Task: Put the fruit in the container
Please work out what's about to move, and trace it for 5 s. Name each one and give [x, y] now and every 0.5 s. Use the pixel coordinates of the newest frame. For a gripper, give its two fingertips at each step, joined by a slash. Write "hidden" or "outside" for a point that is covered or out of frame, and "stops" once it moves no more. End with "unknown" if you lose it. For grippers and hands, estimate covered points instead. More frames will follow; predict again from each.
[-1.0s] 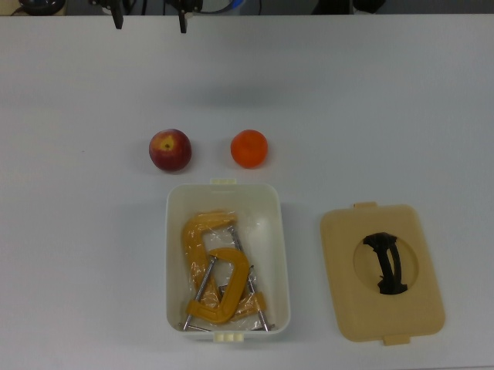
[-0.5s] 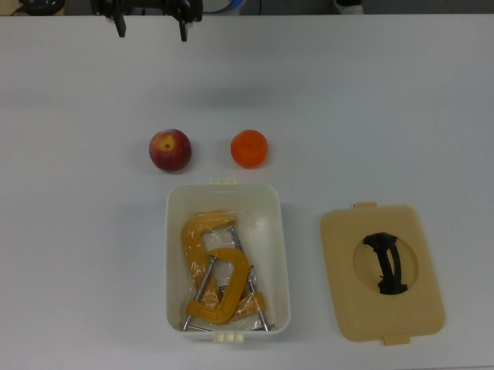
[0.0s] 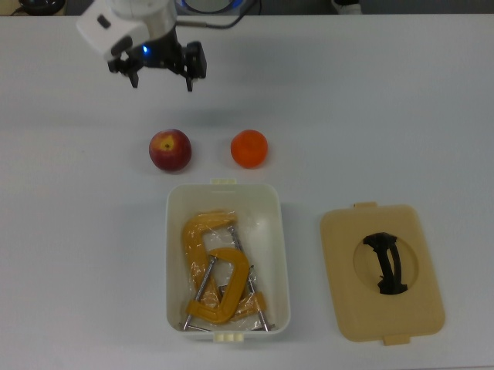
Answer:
red apple: [171, 150] [171, 150] [168, 151] [144, 138] [155, 160] [187, 210] [198, 230] stops
gripper: [138, 84]/[188, 87] [144, 130]/[190, 133] [149, 148]/[188, 150] [125, 134]/[170, 138] [124, 150]/[178, 152] [163, 203]/[213, 200] [184, 179]/[238, 178] [214, 148]/[260, 144] [225, 146]/[267, 140] [232, 151]/[268, 146] [226, 143]/[268, 139]

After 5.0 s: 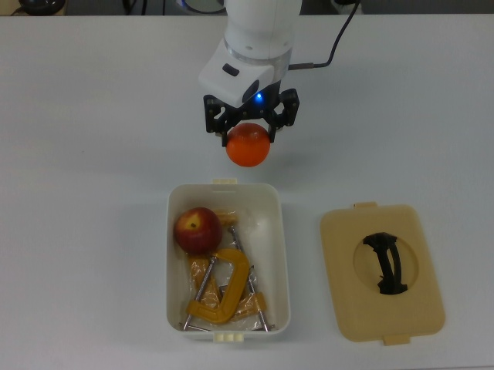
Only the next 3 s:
orange fruit: [248, 145] [243, 193] [255, 234] stops
gripper: [227, 143]/[269, 139] [221, 186]/[266, 184] [212, 194]/[267, 195] [188, 107]/[241, 116] [164, 42]/[219, 51] [159, 47]/[215, 55] [149, 48]/[205, 57]

